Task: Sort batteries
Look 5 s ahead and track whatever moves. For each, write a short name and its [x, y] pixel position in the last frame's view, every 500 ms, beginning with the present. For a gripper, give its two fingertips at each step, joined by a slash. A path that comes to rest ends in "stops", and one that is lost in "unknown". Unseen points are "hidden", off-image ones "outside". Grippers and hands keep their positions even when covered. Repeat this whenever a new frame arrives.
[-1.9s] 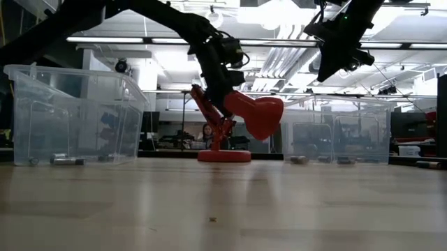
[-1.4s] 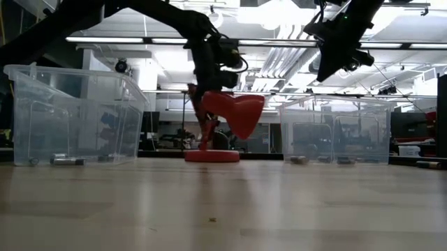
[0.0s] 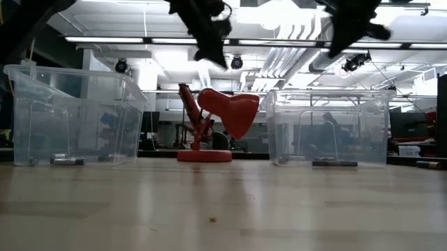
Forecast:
clear plastic bin: [328, 128] [328, 128] [328, 128] [328, 125] [320, 123] [305, 128] [305, 128] [305, 128] [304, 122] [304, 110] [300, 113]
robot's left gripper: [225, 70]/[225, 70] [256, 8]/[256, 8] outside outside outside outside outside outside outside outside outside
robot's right gripper: [326, 59]/[326, 59] [374, 66]/[374, 66] [382, 94]/[382, 94] [419, 128]/[419, 128] [373, 129]/[373, 129] [408, 110]/[408, 110] [421, 144]/[421, 144] [416, 159]/[426, 156] [434, 169]/outside [431, 171]/[445, 167] [441, 173]/[446, 172]

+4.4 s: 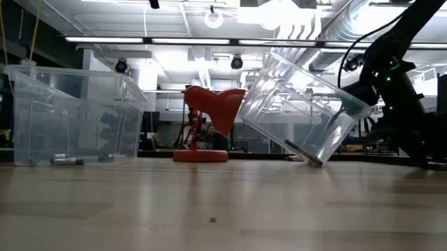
clear plastic bin: [304, 109] [302, 111] [295, 117] [298, 121] [298, 121] [298, 121] [298, 121] [298, 121] [308, 122] [326, 122] [330, 121]
black and copper battery: [433, 165] [432, 164] [423, 155] [395, 125] [347, 100] [301, 144] [291, 155] [293, 155] [308, 158] [331, 161] [334, 161]
robot's left gripper: outside outside outside outside outside outside [205, 5]/[205, 5] [207, 21]/[207, 21] [200, 24]/[200, 24] [199, 13]/[199, 13] [197, 10]/[197, 10]
robot's right gripper: [433, 172]/outside [441, 173]/[446, 172] [424, 152]/[425, 151] [407, 124]/[409, 123] [332, 88]/[334, 88] [294, 95]/[302, 98] [263, 75]/[270, 81] [241, 99]/[241, 99] [248, 105]/[248, 105] [270, 87]/[270, 87] [296, 108]/[296, 108]

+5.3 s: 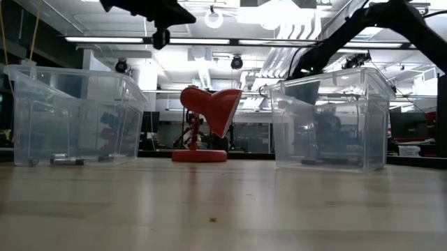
silver and black battery: [295, 158] [295, 158] [295, 158] [295, 157] [289, 111] [192, 56] [142, 57] [109, 128] [104, 156] stops
robot's left gripper: [195, 21]/[195, 21] [173, 28]/[173, 28] [171, 26]/[171, 26] [171, 26]/[171, 26] [174, 3]/[174, 3] outside outside outside outside outside outside
robot's right gripper: [297, 136]/[297, 136] [294, 151]/[294, 151] [298, 160]/[302, 161] [297, 165]/[300, 164] [286, 128]/[287, 129] [184, 55]/[185, 56] [136, 56]/[137, 59] [119, 52]/[125, 64] [196, 58]/[202, 63] [280, 119]/[289, 120] [286, 150]/[295, 149]

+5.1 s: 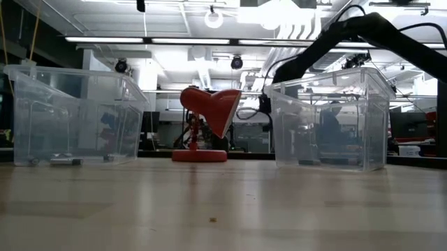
robot's right gripper: [289, 155]/[299, 154] [287, 154]/[294, 154] [282, 153]/[289, 152] [285, 158]/[292, 157] [276, 153]/[282, 153] [279, 159]/[285, 159] [300, 135]/[306, 134] [362, 141]/[371, 140] [394, 138]/[406, 135] [400, 162]/[413, 160] [389, 154]/[400, 152]

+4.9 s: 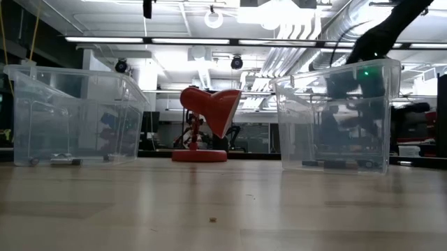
red desk lamp: [206, 122] [206, 122] [206, 122] [206, 122] [206, 122] [206, 122] [206, 122] [206, 122] [206, 122] [194, 122] [184, 121]
silver and black battery: [404, 163] [403, 163] [403, 163] [402, 163] [402, 163] [401, 163] [381, 154] [301, 113] [221, 72] [160, 70] [112, 86]
robot's right gripper: [381, 148]/[392, 146] [403, 168]/[413, 167] [386, 154]/[395, 153] [414, 170]/[423, 167] [400, 167]/[409, 164] [400, 171]/[408, 170] [391, 159]/[391, 158] [320, 101]/[320, 101] [219, 74]/[219, 74] [124, 40]/[124, 40] [109, 52]/[116, 64]

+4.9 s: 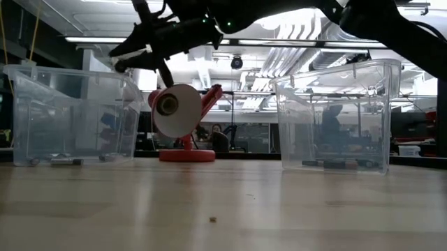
red desk lamp: [184, 121] [184, 121] [184, 121] [187, 121] [192, 121] stops
clear plastic bin: [336, 118] [336, 118] [336, 118] [336, 118] [336, 118] [336, 118] [328, 120] [321, 122] [316, 123] stops
clear plastic bin: [75, 115] [75, 115] [75, 115] [80, 116] [90, 117] stops
black and copper battery: [340, 165] [340, 165] [340, 165] [340, 165] [340, 165] [340, 165] [334, 165] [328, 165] stops
silver and black battery: [112, 68] [112, 157] [112, 157] [116, 156] [127, 155] [134, 155] stops
robot's left gripper: outside outside [143, 54]/[143, 54] [121, 112]/[121, 112] [155, 115]/[155, 115] [158, 79]/[158, 79] outside outside outside outside [134, 16]/[134, 16]
robot's right gripper: [112, 56]/[116, 64] [161, 24]/[168, 35] [231, 6]/[235, 13] [235, 0]/[240, 8] outside [297, 32]/[305, 36] [321, 110]/[330, 108] [279, 111]/[287, 111] [275, 80]/[281, 84] [286, 18]/[293, 29] [310, 6]/[317, 19]

